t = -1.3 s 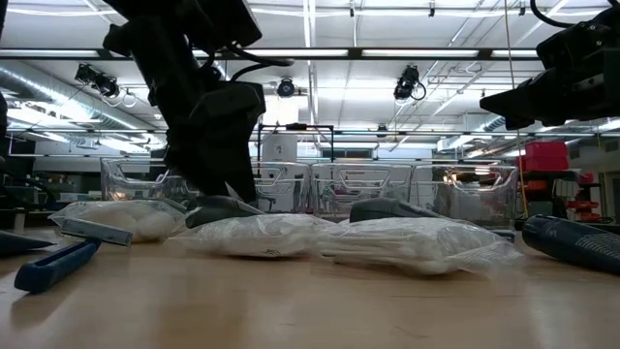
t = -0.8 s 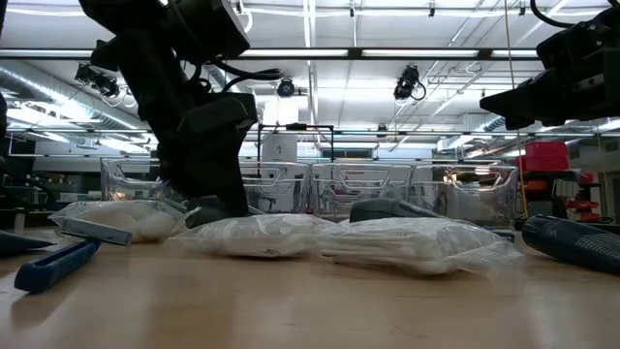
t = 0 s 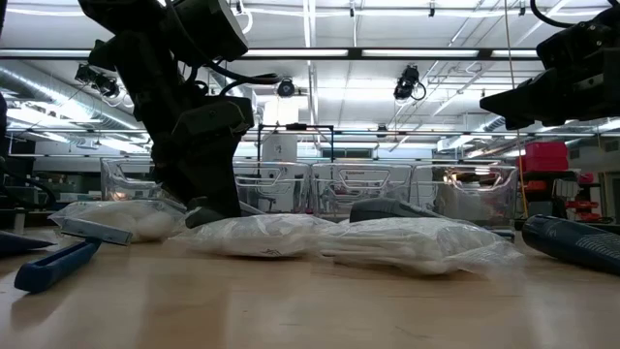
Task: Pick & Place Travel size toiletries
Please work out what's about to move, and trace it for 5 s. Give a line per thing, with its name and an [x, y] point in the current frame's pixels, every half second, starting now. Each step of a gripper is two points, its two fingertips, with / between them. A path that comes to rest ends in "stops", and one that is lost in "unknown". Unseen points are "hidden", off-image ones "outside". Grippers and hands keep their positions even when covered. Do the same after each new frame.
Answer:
grey toiletry tube: [237, 215] [237, 215] [237, 215] [237, 215] [245, 189] [246, 177] [248, 148] [235, 136] [219, 129] [206, 127] [196, 130]
robot's left gripper: [217, 224]/[236, 217] [221, 222]/[236, 217] [223, 222]/[236, 216] [222, 219]/[234, 213] [230, 193]/[239, 182] [233, 178]/[238, 165] [235, 159]/[240, 143] [219, 116]/[225, 100] [207, 119]/[213, 106] [192, 132]/[202, 127] [185, 137]/[198, 133]

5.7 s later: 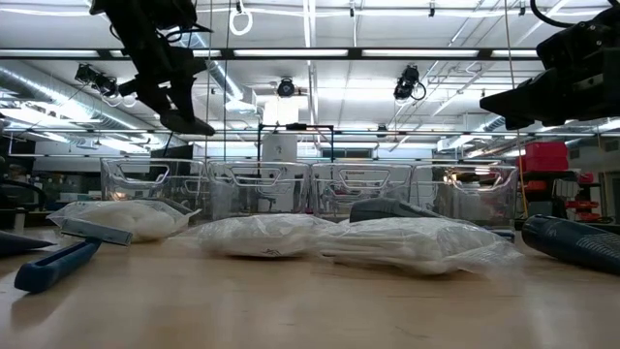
grey toiletry tube: [186, 124] [177, 144] [171, 177] [170, 188] [168, 199] [166, 209] stops
robot's left gripper: [176, 123]/[191, 121] [167, 143]/[183, 143] [161, 165]/[177, 168] [157, 176]/[172, 181] [157, 175]/[173, 181] [157, 175]/[173, 181] [156, 175]/[174, 182] [166, 151]/[184, 154] [177, 137]/[193, 137] [186, 132]/[199, 130] [188, 127]/[200, 122]

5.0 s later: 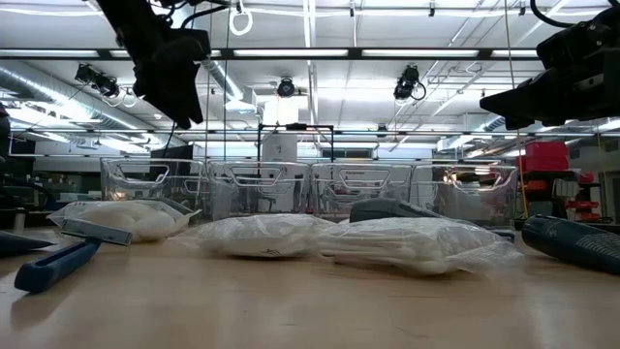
robot's left gripper: [188, 127]/[200, 122] [186, 123]/[195, 114] [186, 124]/[196, 113] [182, 122]/[191, 107] [197, 114]/[205, 101] [210, 123]/[221, 111] [204, 142]/[216, 135] [198, 145]/[211, 135] [203, 160]/[194, 148] [215, 148]/[170, 122] [235, 170]/[176, 151]

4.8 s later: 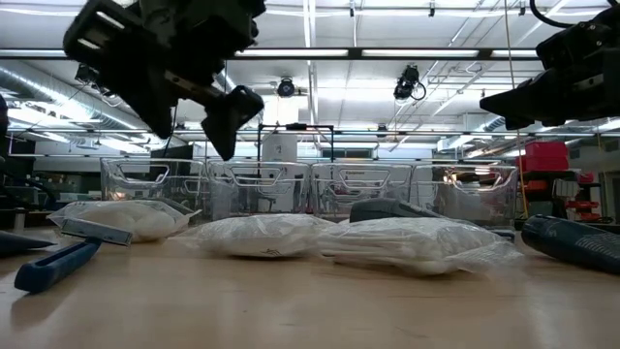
plastic bag of cotton balls: [124, 220] [124, 220] [124, 220] [124, 220] [124, 220] [126, 220] [128, 220] [129, 220] [137, 220] [158, 198] [171, 177]
robot's left gripper: [226, 158]/[167, 136] [236, 186]/[179, 167] [220, 226]/[163, 201] [206, 233]/[160, 213] [203, 233]/[171, 220] [199, 231]/[178, 223] [195, 230]/[184, 226] [194, 231]/[192, 230] [194, 227]/[193, 227] [210, 174]/[210, 174] [212, 148]/[212, 148]

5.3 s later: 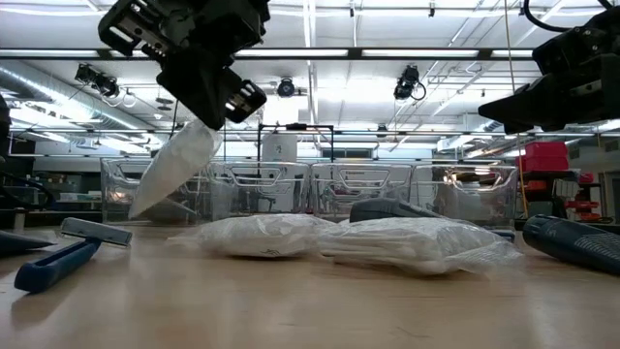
plastic bag of cotton balls: [177, 165] [192, 122] [251, 88] [263, 88] [259, 100] [263, 126] [269, 155] [268, 163] [271, 212] [271, 218] [271, 218]
robot's left gripper: [216, 125]/[216, 125] [224, 80]/[223, 80] [273, 53]/[273, 53] [281, 61]/[281, 61] [274, 80]/[274, 80] [275, 94]/[275, 94] [284, 134]/[284, 134] [283, 141]/[284, 140] [276, 147]/[279, 145] [281, 130]/[284, 127] [281, 98]/[282, 92]

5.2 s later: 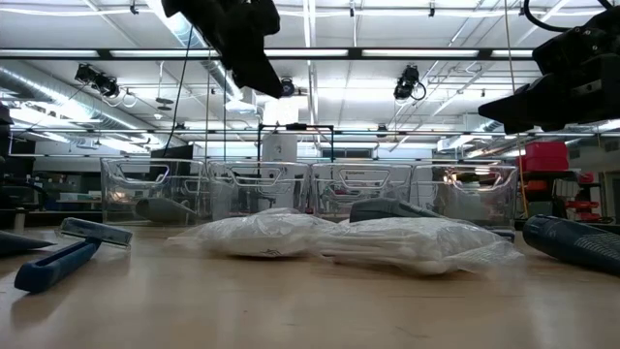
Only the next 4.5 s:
robot's left gripper: [279, 96]/[280, 89] [272, 89]/[267, 80] [236, 90]/[222, 79] [212, 89]/[190, 80] [182, 68]/[149, 56] [147, 49]/[102, 36] [111, 78]/[38, 58] [18, 63]/outside outside outside

